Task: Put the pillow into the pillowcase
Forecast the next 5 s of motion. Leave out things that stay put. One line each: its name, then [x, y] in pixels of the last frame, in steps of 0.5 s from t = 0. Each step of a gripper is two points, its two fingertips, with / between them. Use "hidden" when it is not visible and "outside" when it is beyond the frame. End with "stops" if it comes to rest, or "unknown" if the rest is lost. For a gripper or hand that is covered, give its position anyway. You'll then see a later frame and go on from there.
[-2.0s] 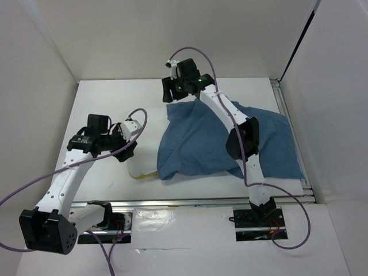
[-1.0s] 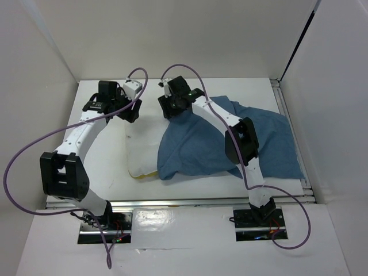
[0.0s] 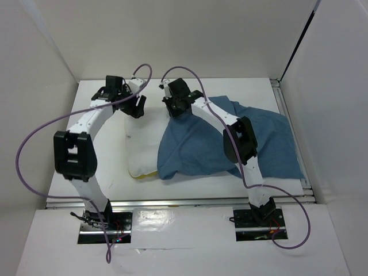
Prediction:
white pillow with yellow stripe: [187, 141] [188, 143] [190, 148] [190, 149] [191, 146] [192, 143] [194, 144] [193, 146] [188, 154] [186, 149] [187, 148]
blue pillowcase: [228, 141] [229, 141] [231, 143] [231, 143] [230, 142] [228, 140] [226, 140] [223, 143] [217, 155] stops
robot's left gripper: [133, 108]/[143, 114] [137, 111]/[144, 116] [134, 124]/[139, 127] [131, 134]/[136, 136] [137, 128]/[137, 128] [149, 110]/[149, 110] [155, 111]/[155, 111] [157, 109]/[157, 109] [158, 109]/[158, 109] [157, 97]/[157, 97] [139, 82]/[150, 86]
robot's right gripper: [171, 115]/[171, 115] [170, 114]/[170, 114] [169, 115]/[169, 115] [168, 115]/[168, 115] [164, 112]/[164, 112] [146, 111]/[146, 111] [140, 115]/[140, 115] [134, 120]/[134, 120] [127, 127]/[127, 127] [126, 134]/[130, 127] [125, 138]/[133, 124]

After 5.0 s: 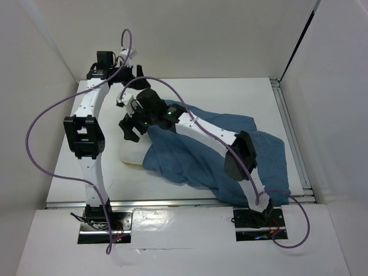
white pillow with yellow stripe: [187, 148] [187, 148] [188, 147] [200, 136] [206, 130] [207, 130] [206, 130] [206, 129] [206, 129] [206, 129] [208, 132]
blue pillowcase: [217, 154] [217, 154] [218, 153] [227, 145] [232, 140] stops
robot's left gripper: [139, 82]/[150, 86] [116, 94]/[133, 104] [108, 117]/[126, 127] [109, 120]/[126, 128] [125, 128]/[136, 135] [135, 117]/[144, 118] [141, 120]/[149, 120] [149, 122]/[149, 122] [149, 123]/[149, 123] [149, 122]/[149, 122] [152, 121]/[152, 121]
robot's right gripper: [125, 138]/[133, 124] [152, 148]/[157, 136] [167, 152]/[167, 150] [181, 148]/[181, 148] [188, 130]/[190, 127] [170, 140]/[174, 129] [166, 136]/[173, 123] [160, 138]/[166, 124] [162, 132]/[163, 131] [149, 134]/[149, 134] [142, 137]/[142, 137]

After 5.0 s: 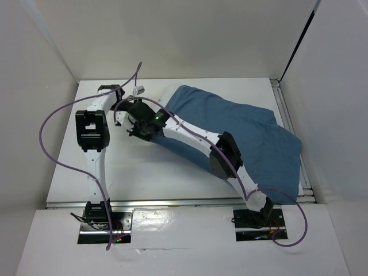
white pillow with yellow stripe: [208, 132] [210, 134] [214, 136] [214, 136] [213, 136] [223, 125] [225, 125] [224, 126] [221, 127] [219, 129] [218, 131]
blue pillowcase: [233, 141] [235, 143] [237, 144] [236, 145] [230, 143] [234, 134] [234, 133] [233, 134] [231, 134] [230, 135] [229, 138]
robot's left gripper: [153, 123]/[153, 123] [158, 128]/[158, 128] [163, 130]/[163, 129] [154, 121]/[156, 116] [136, 103]/[141, 100] [154, 109]/[159, 107] [173, 105]/[174, 101] [171, 104]/[170, 98] [175, 108]/[174, 101] [170, 109]/[168, 100] [177, 110]/[177, 108]
robot's right gripper: [142, 137]/[142, 137] [139, 136]/[139, 136] [141, 138]/[141, 138] [140, 132]/[140, 132] [150, 98]/[150, 98] [178, 65]/[178, 65] [181, 66]/[181, 66] [179, 70]/[179, 70] [173, 77]/[173, 77] [170, 84]/[170, 84] [162, 95]/[162, 95]

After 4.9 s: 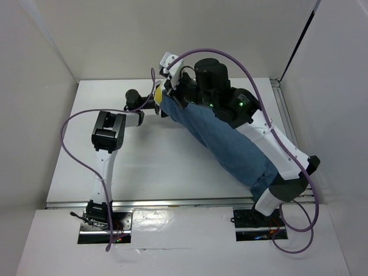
white pillow with yellow stripe: [219, 131] [217, 132] [197, 98] [184, 79] [180, 95] [178, 95] [171, 60] [147, 90] [191, 121] hidden hidden
blue pillowcase: [229, 137] [228, 138] [209, 109] [191, 92] [182, 105] [179, 102] [175, 67] [150, 97] [192, 120] [199, 123] [199, 122]
robot's left gripper: [177, 112]/[176, 105] [174, 107]/[174, 107] [149, 56]/[149, 56] [145, 64]/[145, 64] [130, 29]/[130, 29] [133, 41]/[133, 41] outside [87, 7]/[87, 7] [119, 61]/[135, 71] [109, 57]/[133, 68] [112, 68]/[133, 75]
robot's right gripper: [163, 92]/[163, 92] [162, 94]/[162, 94] [182, 77]/[182, 77] [234, 59]/[234, 59] [244, 32]/[244, 32] [234, 43]/[234, 43] [249, 6]/[249, 6] [218, 32]/[218, 32] [224, 27]/[224, 27] [226, 25]/[226, 25] [228, 25]/[228, 25]

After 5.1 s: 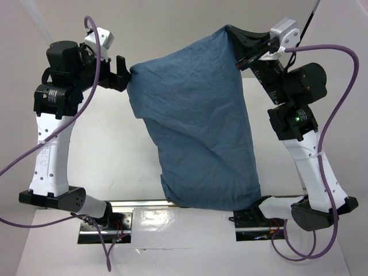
blue pillowcase: [200, 122] [199, 122] [199, 121] [199, 121] [198, 121] [200, 126] [203, 140] [205, 145] stops
robot's left gripper: [110, 66]/[132, 75] [119, 78]/[134, 88] [127, 81]/[141, 90] [130, 75]/[131, 75] [108, 70]/[129, 78] [100, 72]/[122, 77] [96, 79]/[119, 84] [121, 77]/[132, 81] [172, 100]/[172, 100] [180, 104]/[180, 104] [175, 107]/[175, 107]
robot's right gripper: [228, 25]/[228, 25] [228, 25]/[228, 25] [225, 27]/[225, 27] [224, 28]/[224, 28] [222, 29]/[222, 29] [218, 39]/[218, 39] [195, 64]/[210, 54] [195, 76]/[195, 76] [185, 127]/[185, 127] [182, 144]/[182, 144] [182, 143]/[182, 143]

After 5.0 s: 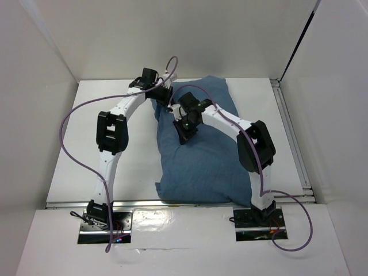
blue pillowcase: [204, 144] [210, 134] [215, 119] [215, 119] [215, 119] [216, 119] [205, 118] [188, 119] [182, 125] stops
robot's left gripper: [175, 107]/[175, 107] [155, 112]/[155, 112] [139, 115]/[139, 115] [164, 92]/[164, 92] [182, 101]/[182, 101] [182, 108]/[182, 108] [169, 115]/[169, 115] [156, 129]/[156, 129] [152, 128]/[155, 129] [130, 86]/[146, 93] [109, 122]/[128, 125]
robot's right gripper: [182, 143]/[182, 143] [201, 139]/[201, 139] [216, 124]/[216, 124] [194, 147]/[194, 147] [206, 125]/[206, 125] [227, 124]/[227, 124] [217, 117]/[217, 117] [203, 121]/[203, 121] [195, 125]/[202, 123] [221, 88]/[237, 84] [243, 116]/[258, 116]

